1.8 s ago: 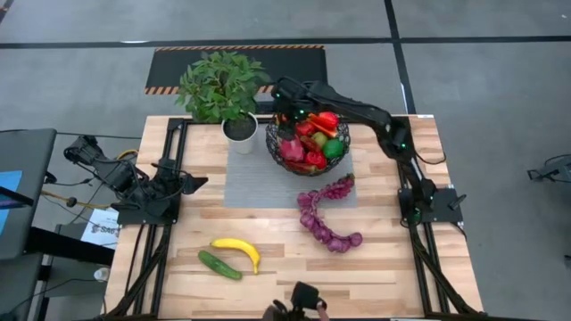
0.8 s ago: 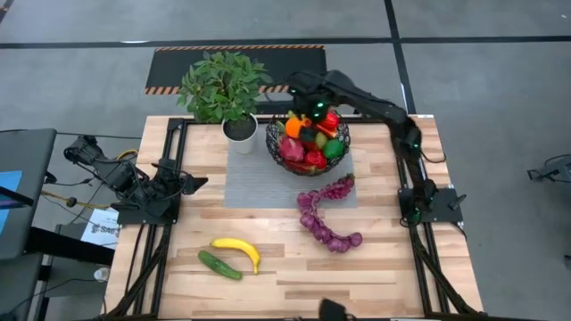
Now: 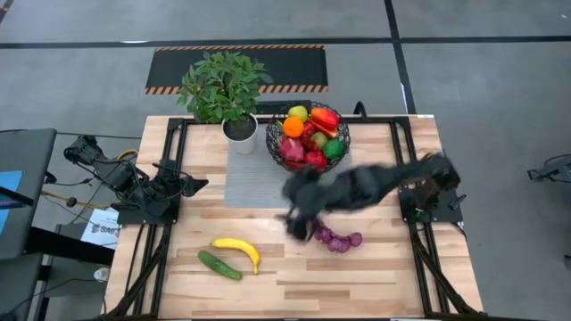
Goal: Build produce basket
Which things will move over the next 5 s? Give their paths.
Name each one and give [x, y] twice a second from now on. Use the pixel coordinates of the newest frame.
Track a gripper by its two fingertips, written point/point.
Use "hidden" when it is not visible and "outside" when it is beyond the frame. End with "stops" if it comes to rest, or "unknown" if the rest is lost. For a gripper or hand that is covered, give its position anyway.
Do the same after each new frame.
yellow banana: [240, 248] [240, 248] [240, 248] [243, 248] [247, 204] [303, 127] [313, 130] [313, 133] stops
right gripper: [287, 207]/[284, 223] [249, 239]/[244, 266] [247, 244]/[243, 259] [248, 243]/[245, 255] [251, 200]/[249, 212] [307, 122]/[304, 136] [323, 127]/[321, 140] [321, 119]/[318, 136] [319, 111]/[314, 133] [264, 177]/[261, 198] [230, 235]/[228, 258]

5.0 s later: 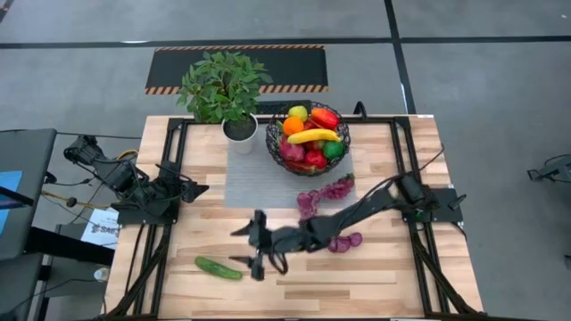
green cucumber: [218, 268] [218, 268] [217, 267] [217, 265] [219, 250] [236, 196] [278, 161] [300, 149] [301, 152] [298, 157] [297, 159]
right gripper: [230, 235]/[228, 258] [211, 258]/[209, 280] [219, 259]/[214, 276] [220, 257]/[217, 272] [222, 244]/[221, 257] [235, 189]/[234, 202] [279, 155]/[278, 167] [302, 142]/[300, 156] [312, 148]/[309, 163] [322, 155]/[319, 174] [325, 178]/[321, 199]

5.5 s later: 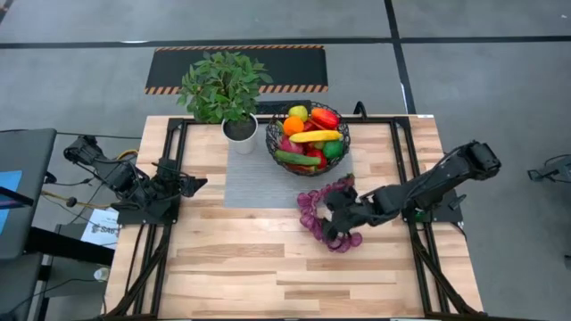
string of purple onions: [322, 226] [323, 228] [325, 227] [320, 183] [317, 135] [305, 135] [302, 142] stops
right gripper: [321, 211]/[318, 234] [317, 218]/[319, 234] [315, 220]/[318, 233] [321, 176]/[323, 189] [322, 133]/[323, 144] [305, 134]/[309, 147] [300, 139]/[306, 155] [303, 126]/[310, 152] [320, 129]/[322, 155] [343, 166]/[342, 186] [341, 182]/[344, 198]

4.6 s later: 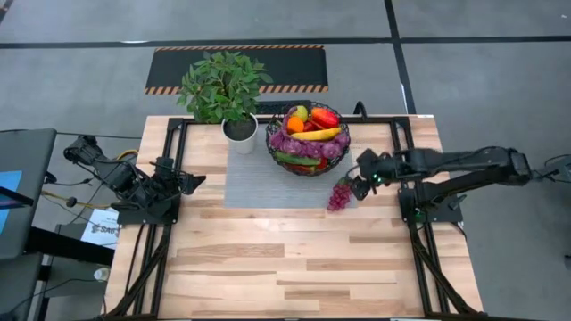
bunch of red grapes: [341, 194] [341, 193] [342, 190] [332, 181] [320, 145] [312, 118] stops
left gripper: [206, 176]/[206, 177] [206, 176]/[206, 177] [206, 176]/[206, 177] [206, 176]/[206, 177] [206, 175]/[206, 177] [206, 174]/[206, 176] [206, 174]/[206, 176] [206, 175]/[206, 177] [204, 174]/[207, 179] [200, 174]/[202, 189] [199, 189]/[186, 212]
right gripper: [348, 173]/[346, 192] [341, 182]/[344, 198] [339, 185]/[342, 194] [336, 170]/[337, 178] [326, 138]/[327, 147] [317, 117]/[319, 128] [323, 117]/[326, 132] [354, 117]/[355, 130] [383, 128]/[382, 139] [378, 151]/[379, 163] [361, 169]/[364, 181]

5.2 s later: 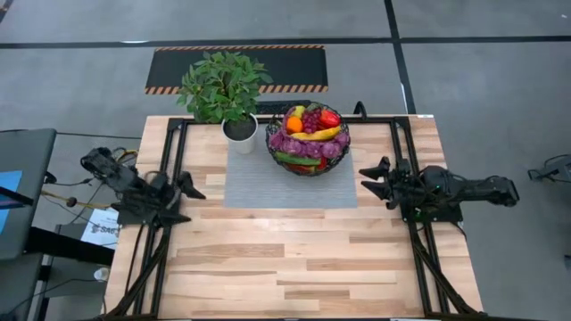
left gripper: [206, 198]/[191, 219] [216, 204]/[204, 225] [217, 212]/[204, 234] [215, 221]/[199, 244] stops

